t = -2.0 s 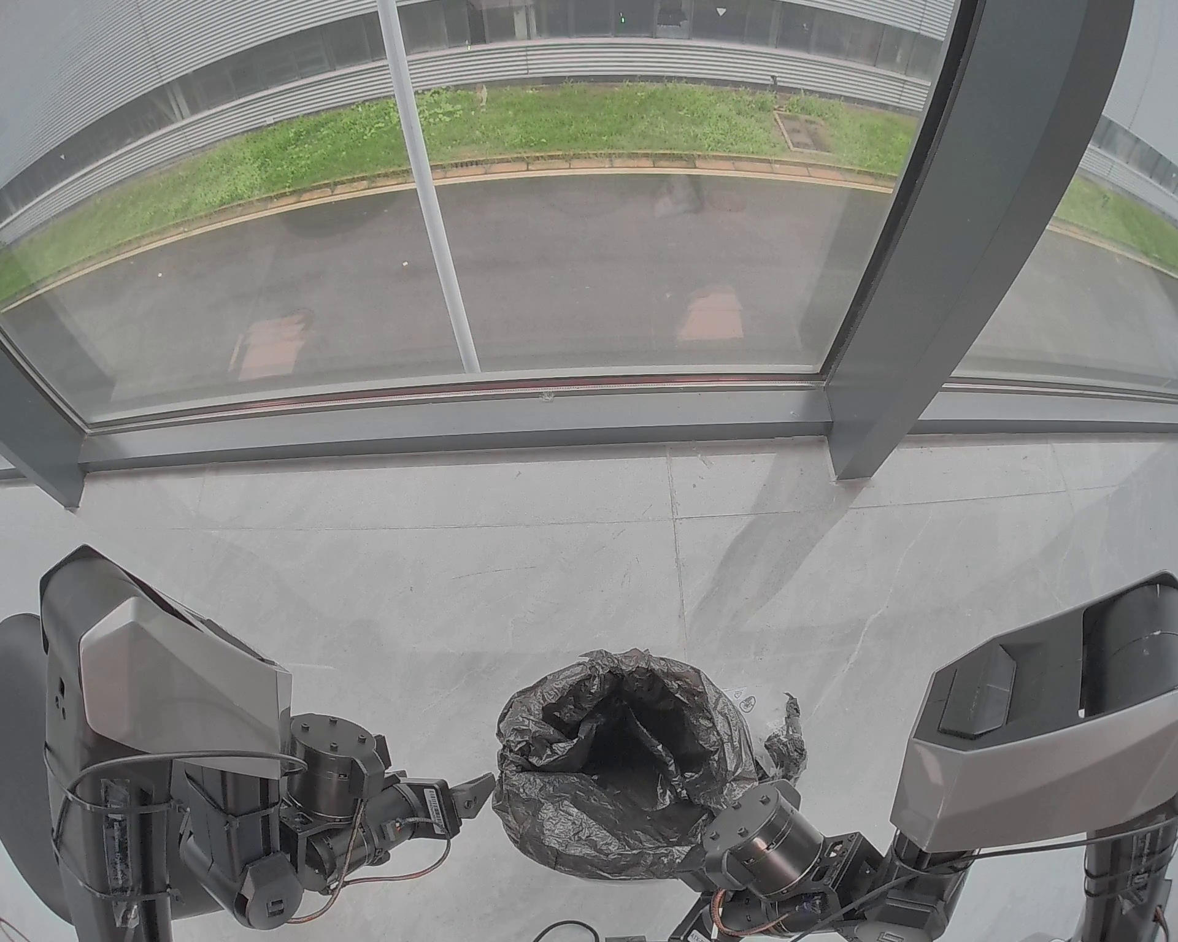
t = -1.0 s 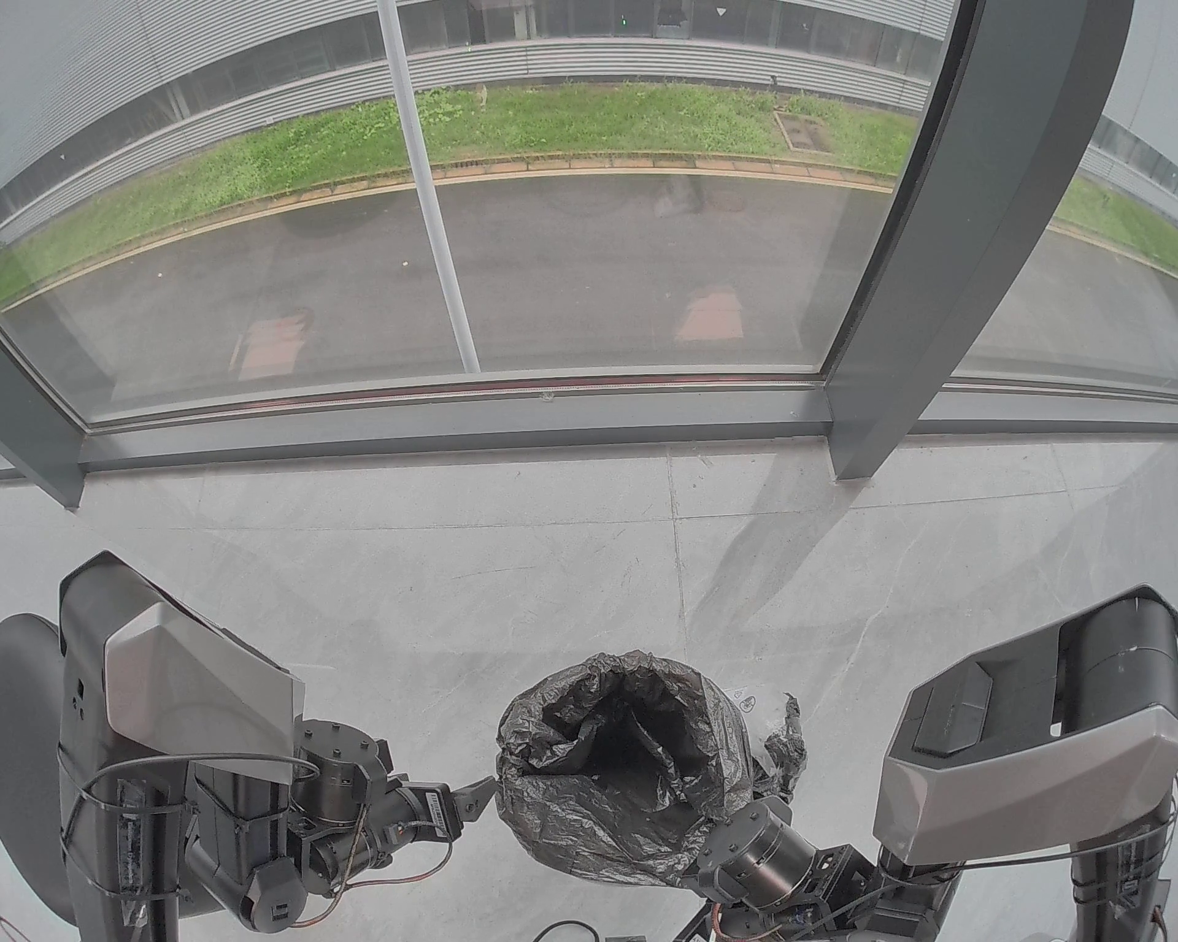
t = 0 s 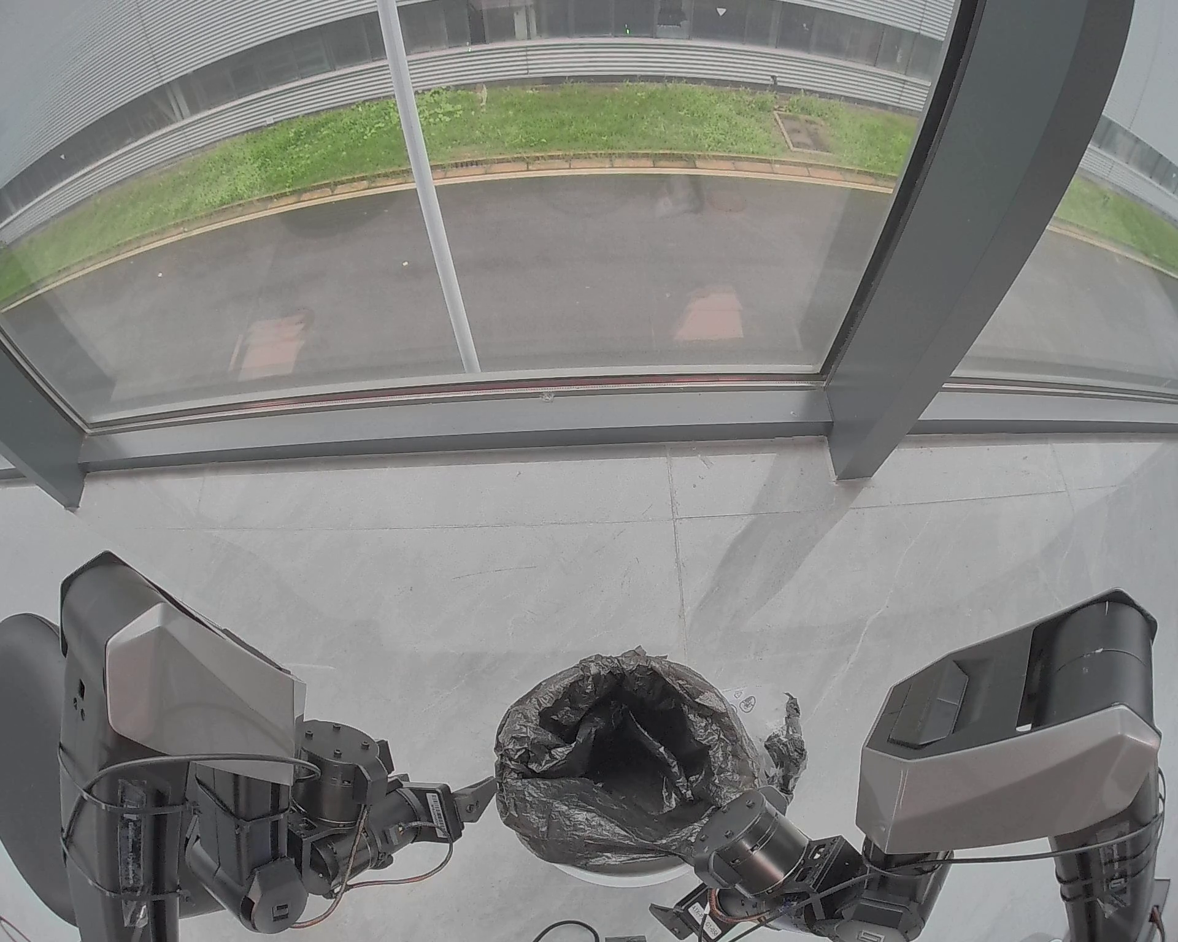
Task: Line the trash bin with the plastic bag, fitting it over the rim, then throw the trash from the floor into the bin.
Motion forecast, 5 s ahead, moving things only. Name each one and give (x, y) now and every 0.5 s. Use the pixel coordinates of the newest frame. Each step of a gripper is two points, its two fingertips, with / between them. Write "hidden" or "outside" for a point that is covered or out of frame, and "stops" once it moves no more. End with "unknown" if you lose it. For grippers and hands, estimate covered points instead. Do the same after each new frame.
robot's right gripper: (659, 906)/(732, 847) (657, 909)/(731, 848) (650, 913)/(727, 848) (603, 867)/(682, 802) (587, 919)/(659, 852) outside/(676, 893) outside/(684, 909) outside/(683, 913) outside/(669, 903) (611, 935)/(692, 869) (604, 809)/(690, 760)

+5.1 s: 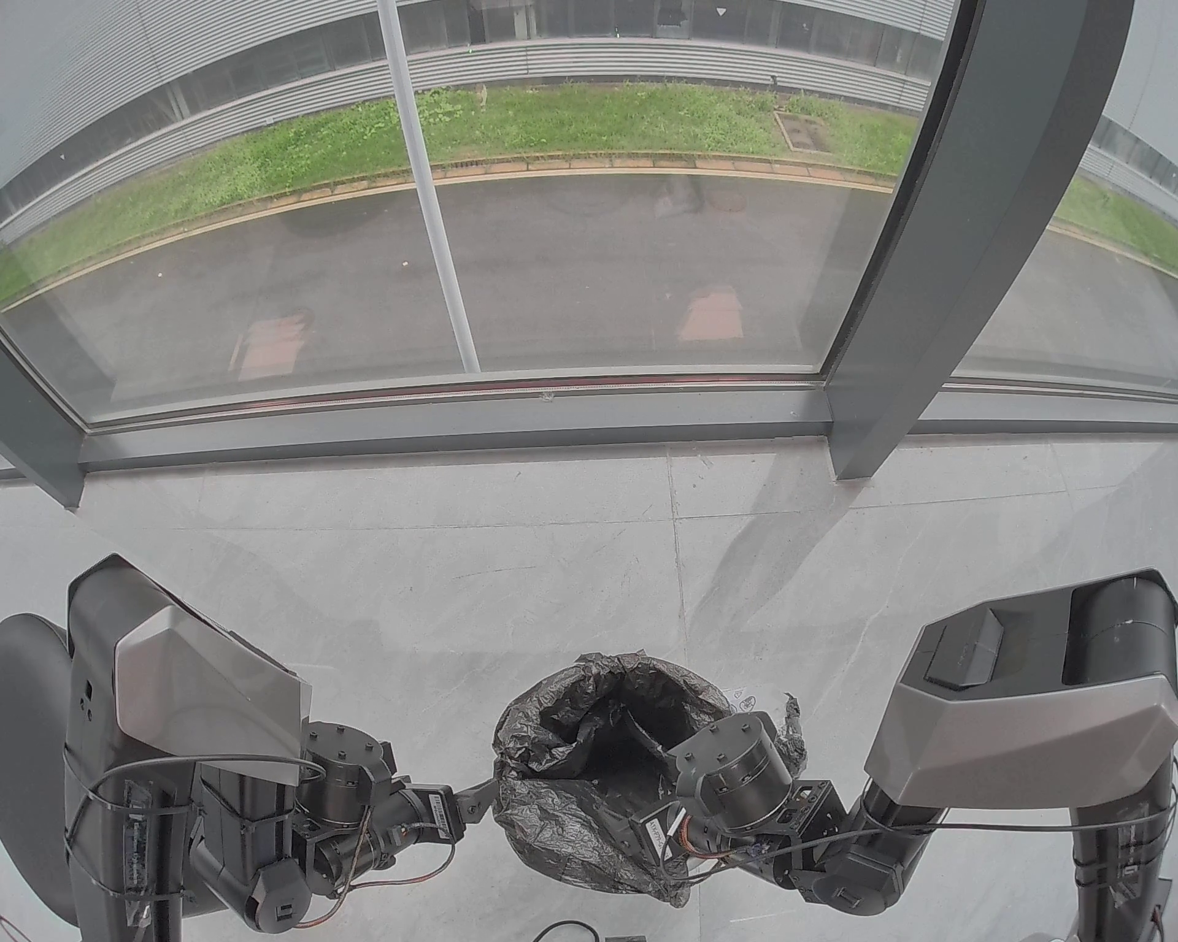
robot's right gripper: (606, 809)/(691, 760) (656, 849)/(740, 800) (663, 862)/(745, 812) (633, 861)/(715, 807) (591, 834)/(673, 776) (578, 838)/(657, 781) (571, 852)/(649, 793) (563, 867)/(639, 808) (563, 873)/(638, 813) (586, 868)/(667, 808) (605, 870)/(685, 809)

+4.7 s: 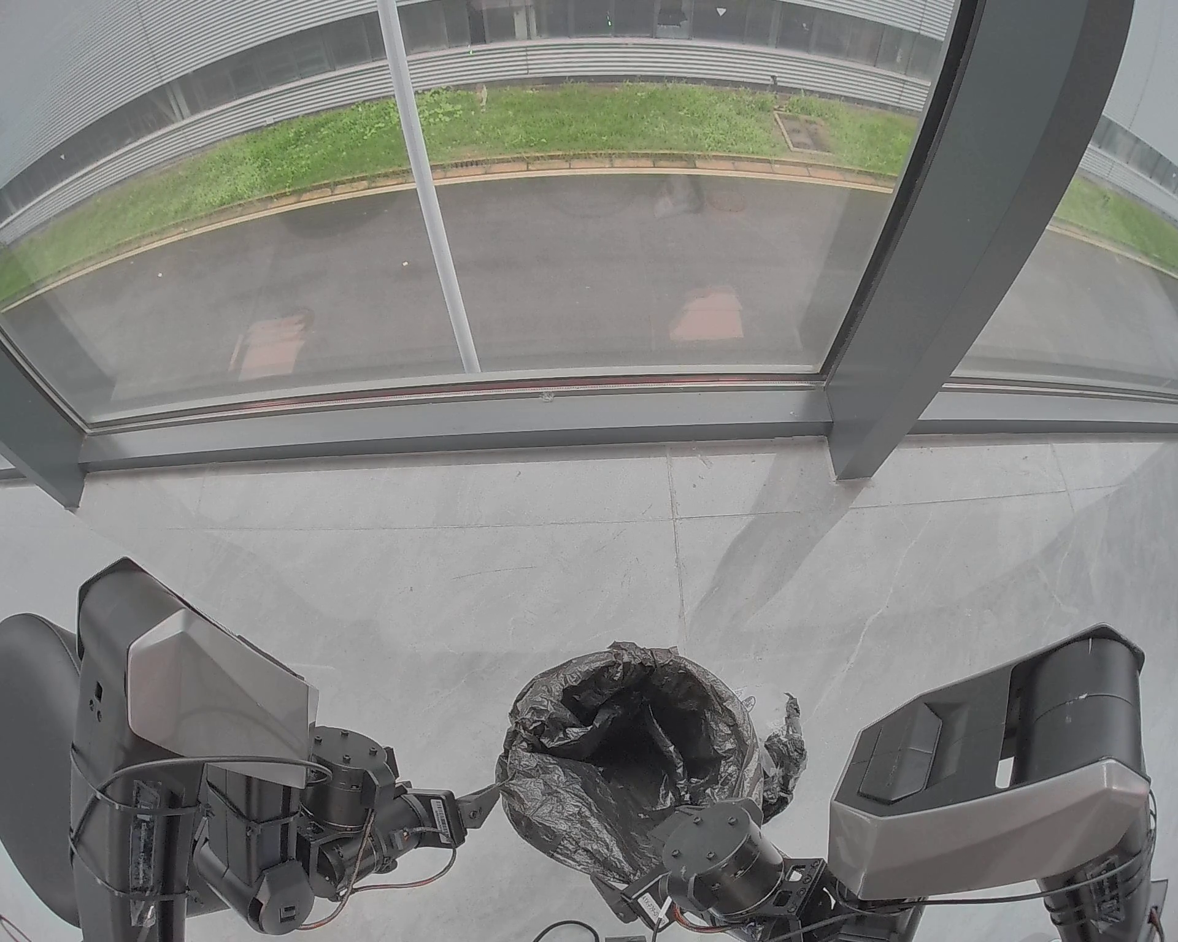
robot's right gripper: (597, 872)/(678, 811) (615, 865)/(695, 806) (625, 894)/(702, 832) (629, 904)/(704, 841) (622, 916)/(697, 851) outside/(668, 876) outside/(654, 897) outside/(644, 923) outside/(643, 918) (592, 938)/(669, 866) (616, 799)/(707, 740)

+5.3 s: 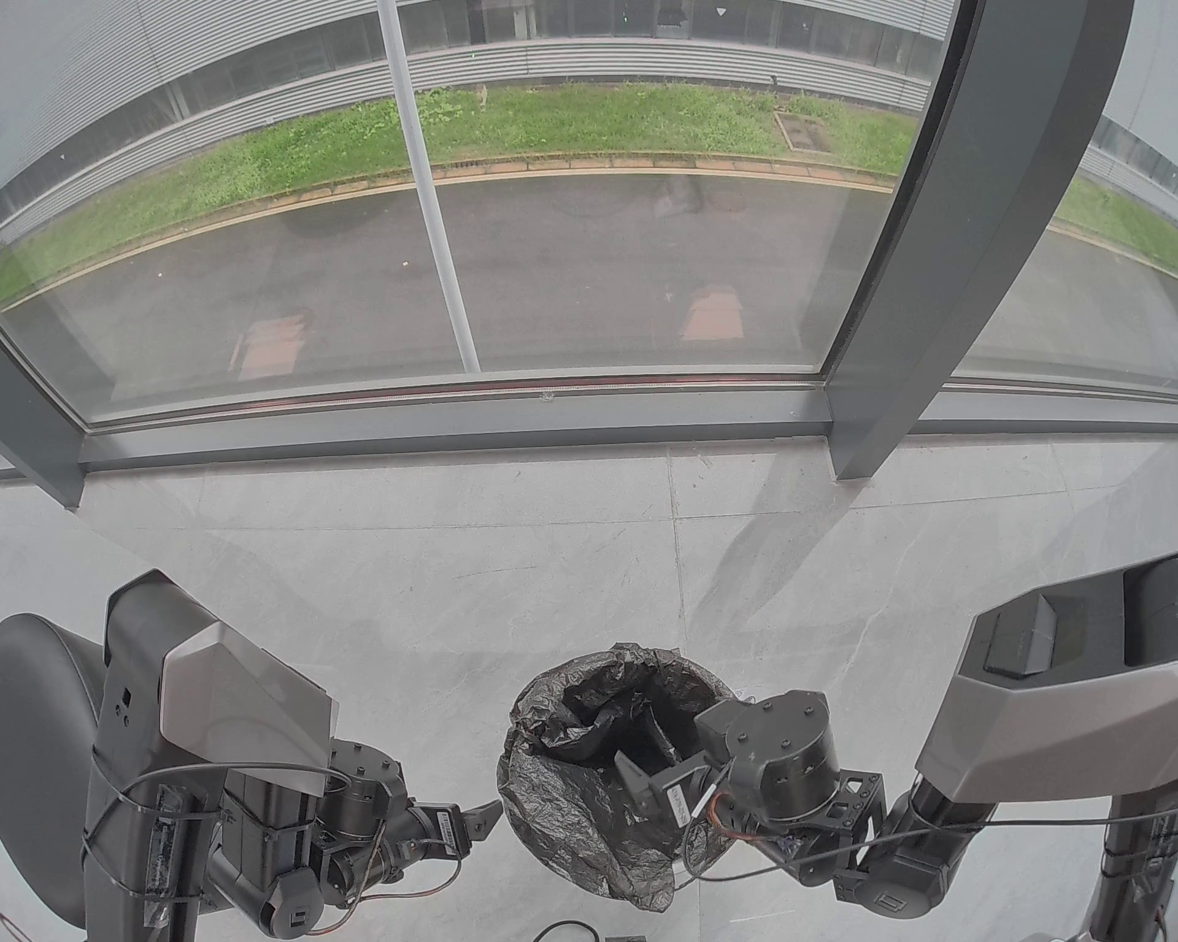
robot's left gripper: (418, 808)/(497, 810) (459, 811)/(543, 812) (556, 793)/(641, 800) (577, 784)/(657, 791) (570, 789)/(650, 795) (570, 751)/(662, 763) (364, 656)/(464, 671) (194, 717)/(281, 743) (38, 778)/(100, 789) outside/(52, 785) (13, 797)/(74, 793)
robot's right gripper: (624, 756)/(718, 704) (666, 706)/(761, 670) (676, 716)/(767, 681) (682, 716)/(773, 682) (690, 723)/(781, 688) (698, 720)/(789, 686) (752, 656)/(845, 619) (847, 546)/(946, 518) (972, 486)/(1072, 461) (1049, 456)/(1144, 446) (1031, 466)/(1128, 453)

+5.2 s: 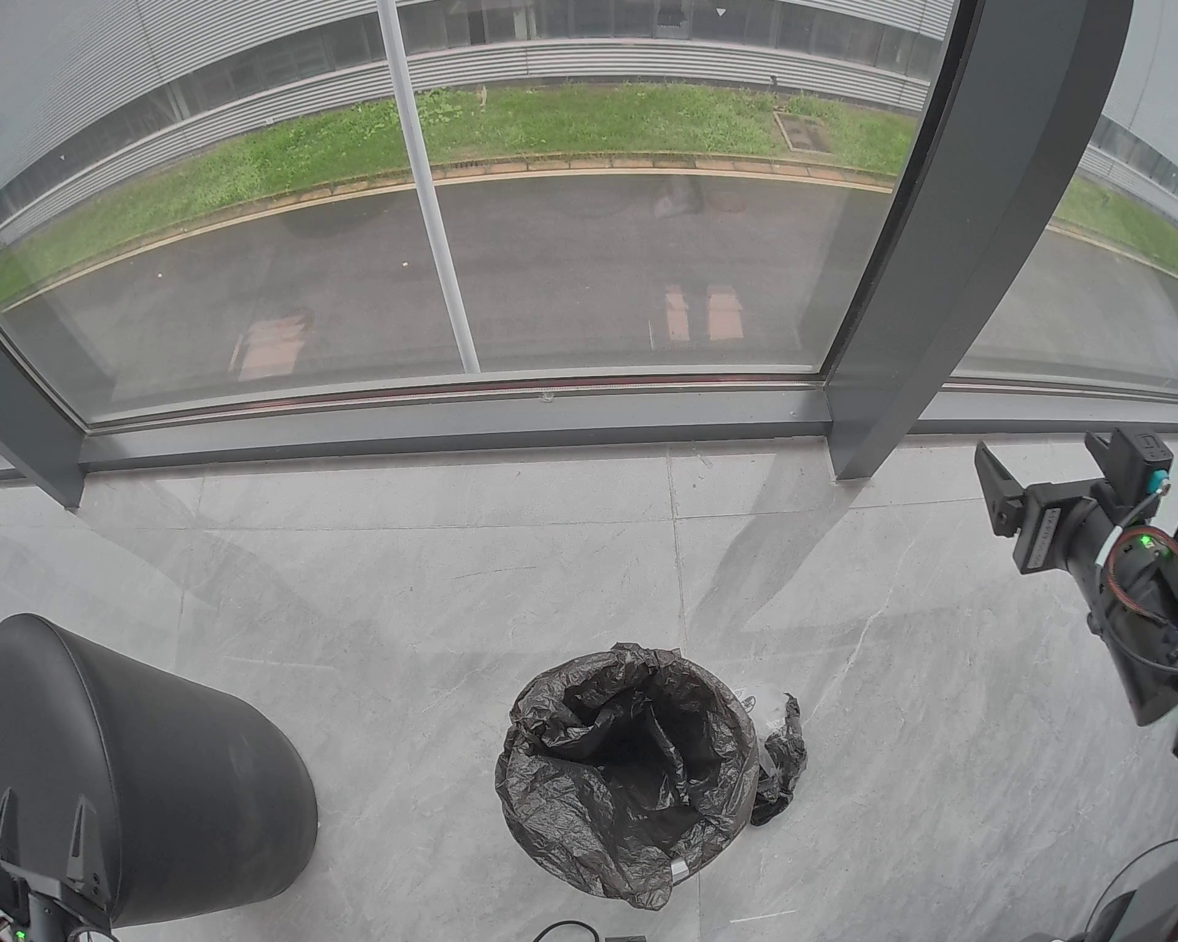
robot's left gripper: (19, 794)/(88, 802) (35, 793)/(114, 823) (38, 795)/(115, 824) stops
robot's right gripper: (984, 447)/(1087, 439) (838, 451)/(949, 434) (744, 441)/(849, 419) (711, 456)/(803, 430) (696, 471)/(779, 449) (648, 500)/(728, 483) (661, 508)/(738, 491) (683, 544)/(756, 528) (698, 562)/(769, 546) (695, 546)/(765, 531) (697, 527)/(767, 513)

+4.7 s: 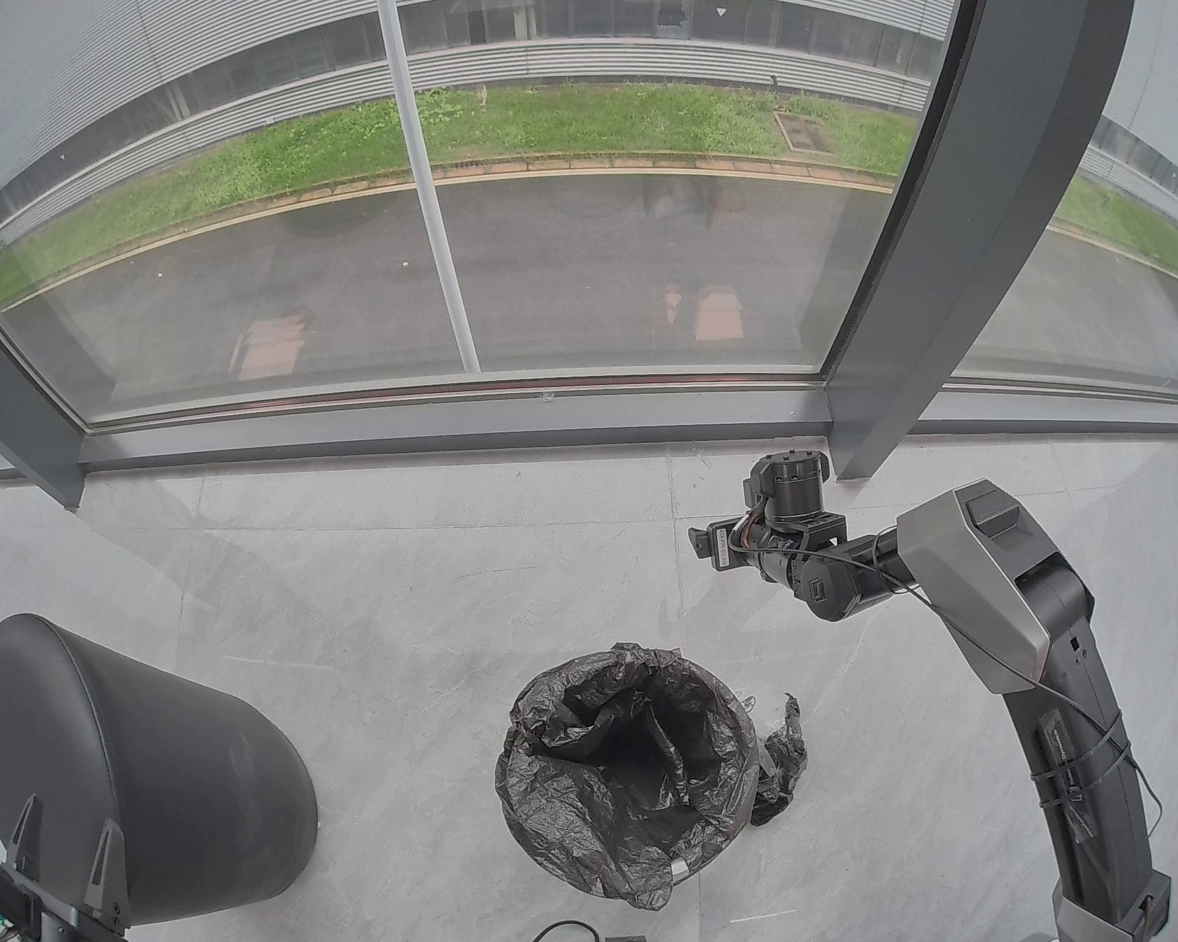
robot's right gripper: (695, 532)/(765, 517) (699, 527)/(768, 512) (701, 536)/(769, 520) (706, 575)/(773, 557) (716, 618)/(781, 596) (726, 645)/(791, 620) (737, 676)/(800, 647) (731, 696)/(793, 665) (733, 713)/(795, 682) (730, 718)/(792, 686) (756, 709)/(766, 703)

